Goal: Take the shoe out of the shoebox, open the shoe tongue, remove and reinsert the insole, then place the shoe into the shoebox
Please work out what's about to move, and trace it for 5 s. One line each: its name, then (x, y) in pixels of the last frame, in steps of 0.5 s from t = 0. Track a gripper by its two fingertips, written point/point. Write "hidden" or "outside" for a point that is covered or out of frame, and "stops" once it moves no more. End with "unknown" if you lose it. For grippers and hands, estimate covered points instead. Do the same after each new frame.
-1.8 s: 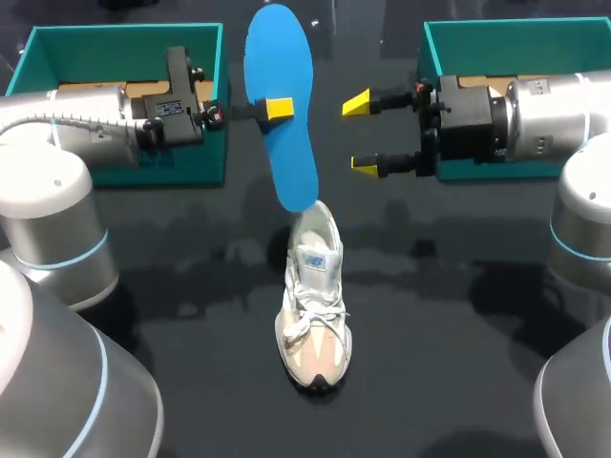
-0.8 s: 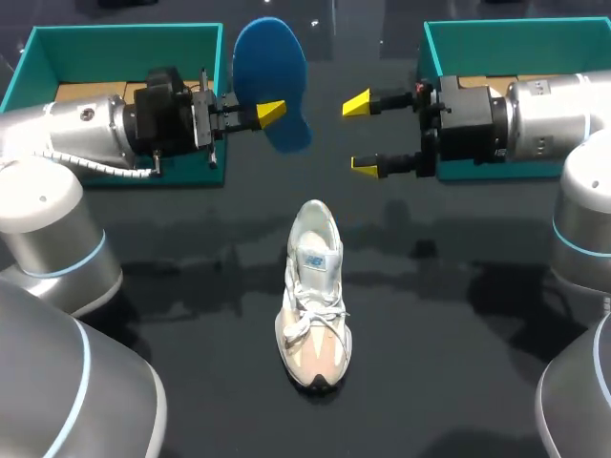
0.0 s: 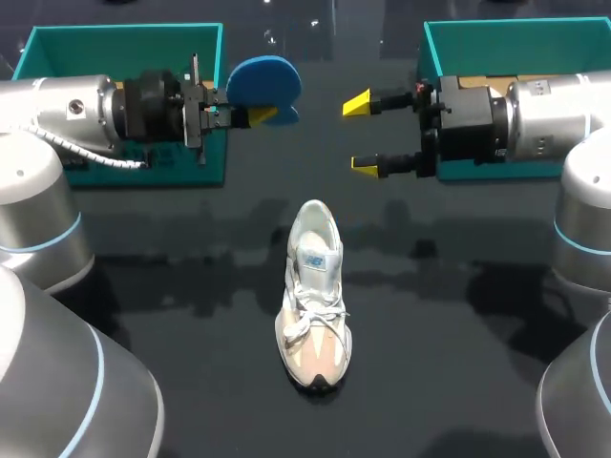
black and blue insole: (265, 90) (266, 106) (278, 117) (285, 122) (288, 122) (294, 122) (300, 123) (305, 125) (305, 127) (317, 130) (328, 131)
robot's left gripper: (276, 104)/(276, 108) (274, 110)/(274, 114) (285, 117)/(285, 120) (292, 119)/(292, 122) (295, 119)/(295, 122) (301, 121)/(301, 123) (306, 121)/(306, 124) (311, 122)/(311, 125) (312, 122)/(312, 125) (293, 111)/(292, 142) (258, 116)/(253, 158)
robot's right gripper: (342, 114)/(350, 161) (342, 114)/(350, 161) (328, 115)/(339, 160) (309, 126)/(323, 164) (302, 131)/(308, 151) (295, 132)/(301, 149) (296, 136)/(299, 147) (298, 140)/(299, 144) (299, 142)/(300, 144) (309, 145)/(309, 147) (324, 145)/(324, 147)

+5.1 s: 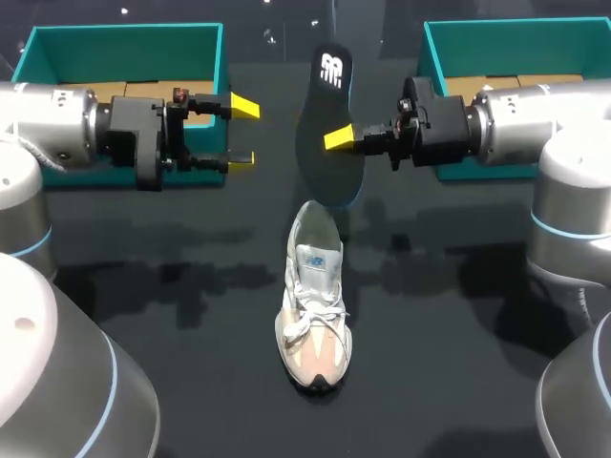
black and blue insole: (330, 131) (338, 127) (344, 125) (347, 132) (349, 131) (350, 131) (344, 132) (335, 135) (329, 141) (319, 140) (316, 146)
robot's left gripper: (258, 116)/(253, 158) (253, 117)/(240, 165) (236, 141)/(209, 194) (233, 140)/(198, 191) (232, 160)/(200, 205) (235, 188)/(213, 232) (238, 195)/(222, 240) (260, 211)/(249, 253) (273, 214)/(261, 258) (280, 216)/(269, 260) (283, 219)/(272, 262)
robot's right gripper: (324, 146)/(324, 147) (332, 141)/(332, 143) (339, 141)/(339, 142) (341, 147)/(342, 148) (345, 146)/(345, 147) (347, 153)/(347, 154) (339, 156)/(340, 156) (333, 162)/(333, 162) (323, 166)/(323, 166) (315, 167)/(315, 167) (311, 173)/(312, 173)

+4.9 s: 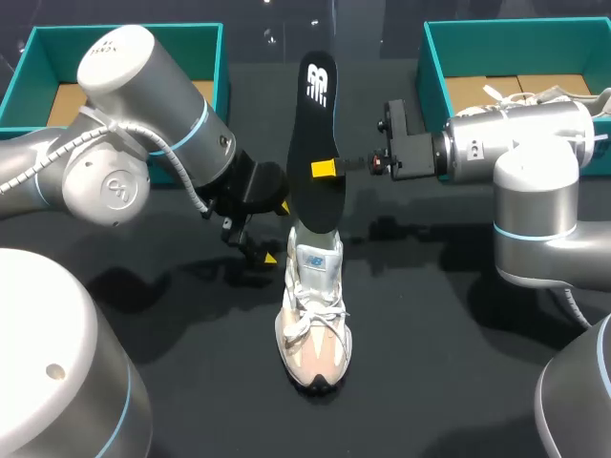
black and blue insole: (316, 145) (314, 147) (314, 149) (316, 153) (317, 158) (319, 164) (321, 169) (321, 175) (322, 181) (321, 183) (318, 188)
robot's right gripper: (312, 172)/(312, 172) (309, 175)/(309, 175) (308, 177)/(308, 177) (309, 181)/(309, 180) (311, 185)/(311, 184) (311, 190)/(311, 189) (313, 194)/(313, 193) (313, 198)/(313, 197) (314, 205)/(314, 204) (315, 207)/(314, 206) (313, 212)/(313, 212)

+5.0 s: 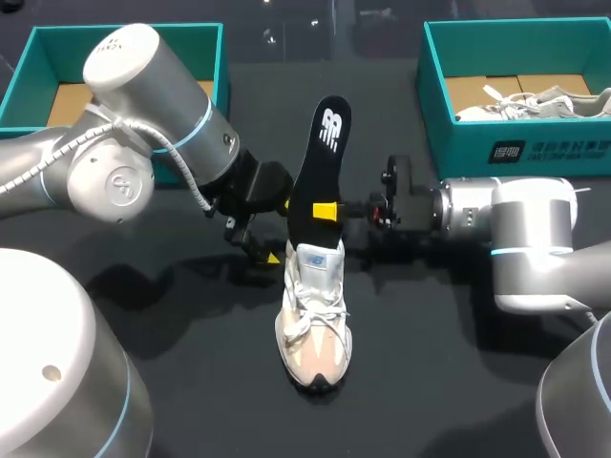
black and blue insole: (318, 188) (315, 193) (315, 201) (314, 211) (312, 221) stops
robot's right gripper: (313, 212)/(313, 212) (310, 217)/(310, 217) (310, 225)/(310, 224) (309, 235)/(309, 235) (308, 248)/(309, 248) (305, 259)/(306, 259) (304, 255)/(305, 254) (304, 250)/(305, 248) (306, 243)/(306, 240) (306, 231)/(306, 228) (303, 220)/(303, 217)

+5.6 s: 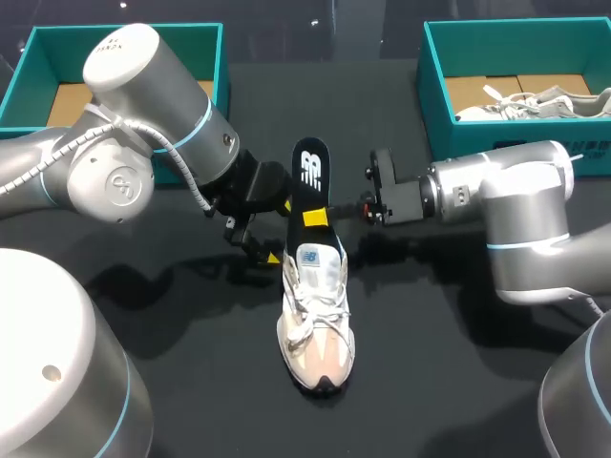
black and blue insole: (312, 228) (313, 236) (314, 244) (315, 251) (316, 256) (316, 269) (316, 275) (316, 277) (317, 283) (317, 290) (318, 297)
robot's right gripper: (303, 221)/(303, 220) (305, 239)/(305, 238) (305, 248)/(305, 247) (305, 232)/(305, 230) (307, 215)/(307, 215) (307, 240)/(307, 240) (303, 247)/(304, 246) (307, 222)/(307, 221) (306, 234)/(306, 234) (303, 242)/(304, 241) (305, 230)/(305, 229)

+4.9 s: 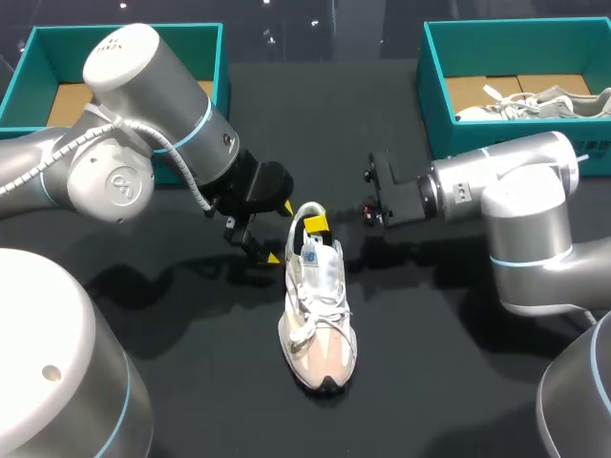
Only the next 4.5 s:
robot's left gripper: (286, 219)/(275, 262) (286, 219)/(275, 262) (285, 218)/(273, 261) (281, 216)/(269, 259) (278, 213)/(267, 256) (263, 203)/(250, 246) (238, 193)/(217, 234) (208, 168)/(178, 204) (171, 142)/(132, 174) (170, 139)/(130, 171)
robot's right gripper: (305, 228)/(305, 228) (303, 242)/(303, 241) (303, 235)/(306, 232) (307, 231)/(312, 228) (317, 230)/(322, 227) (340, 228)/(347, 227) (376, 224)/(386, 225) (394, 197)/(408, 201) (382, 179)/(382, 179) (368, 178)/(368, 178)

